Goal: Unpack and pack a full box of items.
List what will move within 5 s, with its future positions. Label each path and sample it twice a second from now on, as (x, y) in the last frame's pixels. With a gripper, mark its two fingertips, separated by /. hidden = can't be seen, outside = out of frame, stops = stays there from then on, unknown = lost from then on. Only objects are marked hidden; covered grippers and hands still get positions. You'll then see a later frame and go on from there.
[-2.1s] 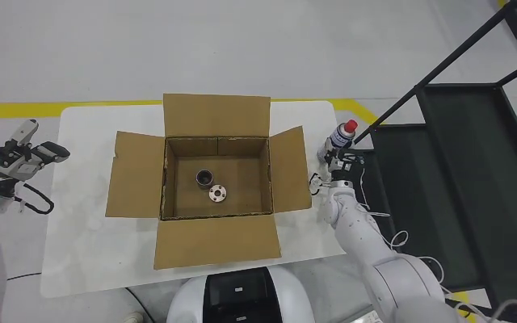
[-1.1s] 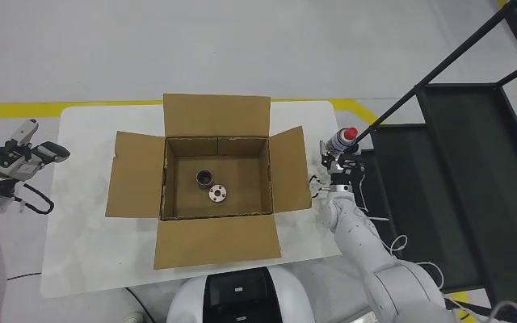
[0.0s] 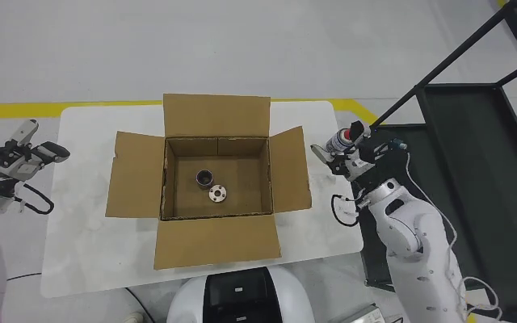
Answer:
dark metal cylinder: (204, 179) (204, 179) (204, 179) (204, 179) (204, 179) (204, 179) (204, 178) (200, 174) (214, 169) (268, 165) (299, 182)
robot's right gripper: (310, 149)/(355, 124) (236, 198)/(263, 150) (226, 201)/(252, 153) (218, 199)/(240, 150) (189, 210)/(202, 166) (196, 199)/(212, 159) (198, 190)/(208, 167) (193, 178)/(199, 162) (203, 182)/(208, 161) (262, 171)/(273, 150) (327, 180)/(342, 165)

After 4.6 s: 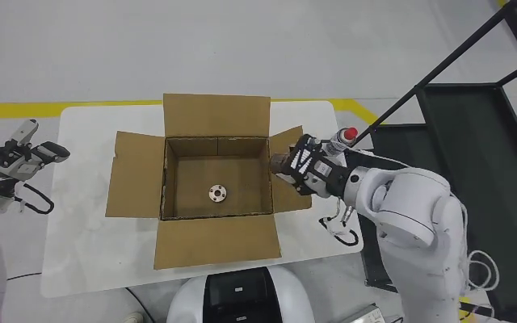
dark metal cylinder: (281, 164) (303, 187) (326, 210) (334, 212) (332, 204) (331, 200) (331, 199) (331, 199) hidden hidden hidden
robot's right gripper: (277, 174)/(289, 154) (335, 190)/(349, 176) (330, 219)/(344, 209) (327, 215)/(341, 207) (322, 205)/(335, 198) (324, 201)/(337, 195) (316, 202)/(348, 188) (316, 188)/(357, 161) (261, 185)/(291, 137) (218, 197)/(240, 154) (219, 200)/(239, 157)

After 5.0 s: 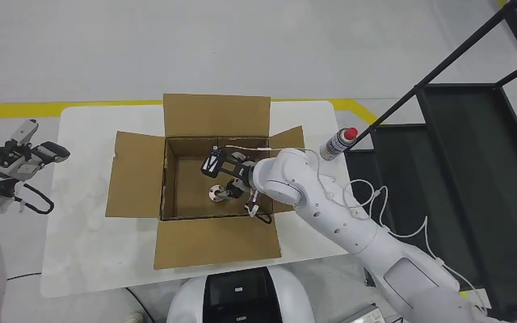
robot's right gripper: (219, 200)/(239, 157) (219, 200)/(239, 157) (219, 200)/(239, 157) (219, 200)/(239, 157) (219, 201)/(236, 159) (219, 201)/(236, 159) (219, 201)/(236, 159) (221, 205)/(230, 161) (217, 216)/(219, 173) (214, 214)/(218, 175) (216, 203)/(218, 185)

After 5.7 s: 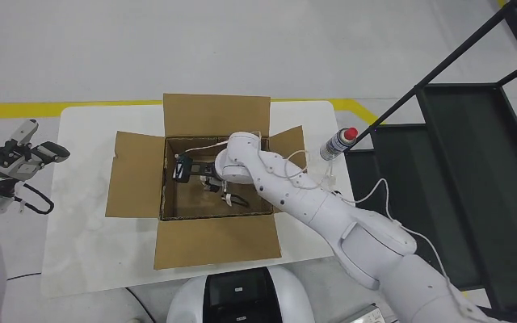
silver metal flange: (208, 178) (209, 178) (209, 178) (230, 182) (257, 187) (285, 192) (301, 192) (338, 209) (340, 221) (333, 230) (329, 225)
robot's right gripper: (206, 189)/(210, 171) (206, 189)/(210, 171) (206, 189)/(210, 171) (207, 200)/(211, 179) (258, 197)/(268, 178) (276, 203)/(286, 183) (281, 206)/(292, 184) (331, 215)/(344, 199) (335, 239)/(347, 227) (323, 236)/(336, 227) (320, 229)/(334, 221)

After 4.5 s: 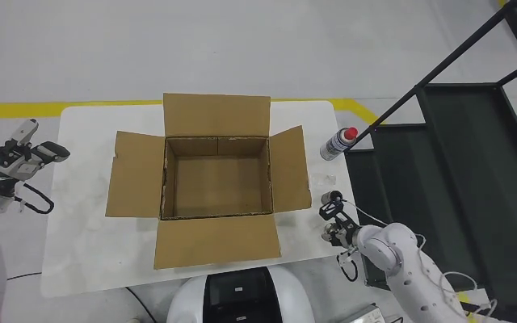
silver metal flange: (333, 230) (329, 225) (329, 225) (329, 225) (329, 225) (329, 225) (329, 225) (329, 225) (328, 225) (333, 211) (340, 194)
robot's right gripper: (323, 236)/(336, 227) (320, 229)/(334, 221) (316, 232)/(339, 217) (327, 235)/(361, 217) (345, 247)/(380, 231) (326, 240)/(358, 220) (316, 241)/(346, 219) (312, 242)/(341, 220) (320, 231)/(333, 222) (328, 227)/(341, 218) (330, 202)/(344, 189)

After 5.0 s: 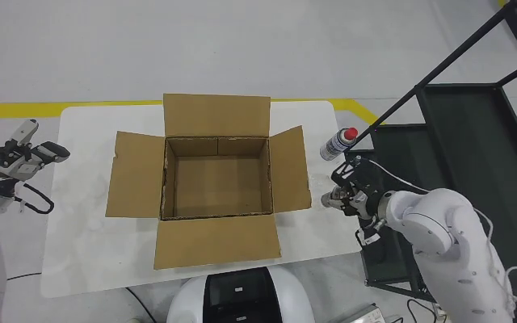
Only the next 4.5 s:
silver metal flange: (340, 194) (302, 168) (254, 172) (247, 173) (240, 173) (229, 179) (221, 185) (222, 190) (223, 194) (225, 193)
robot's right gripper: (330, 202)/(344, 189) (294, 178)/(306, 160) (250, 182)/(259, 165) (245, 185)/(253, 168) (242, 186)/(248, 169) (220, 192)/(225, 176) (219, 197)/(225, 182) (212, 200)/(226, 170) (198, 186)/(214, 143) (257, 186)/(285, 141)

